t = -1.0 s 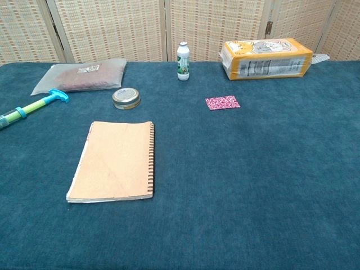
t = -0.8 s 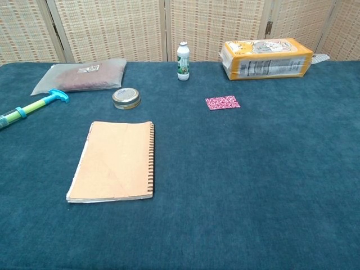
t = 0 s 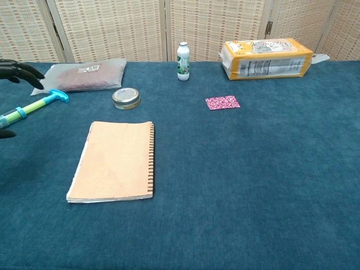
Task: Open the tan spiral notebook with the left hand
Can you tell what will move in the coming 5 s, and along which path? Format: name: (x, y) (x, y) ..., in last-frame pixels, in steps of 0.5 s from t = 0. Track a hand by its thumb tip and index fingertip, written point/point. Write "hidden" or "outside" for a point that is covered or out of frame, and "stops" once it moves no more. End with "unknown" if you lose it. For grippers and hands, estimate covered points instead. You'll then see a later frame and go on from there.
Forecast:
tan spiral notebook: (115, 161) (115, 161) (115, 161) (118, 161) (125, 161) (139, 155) (143, 153) (125, 156) (94, 152) (86, 158) (109, 165)
left five-fingered robot hand: (15, 134)/(43, 88) (63, 157)/(94, 120) (77, 166)/(107, 133) (82, 165)/(112, 132) (90, 168)/(116, 136) (106, 150)/(125, 121) (114, 133)/(132, 127) (105, 120)/(114, 130) (81, 109)/(88, 121) (104, 106)/(109, 119) (130, 126)/(137, 95)

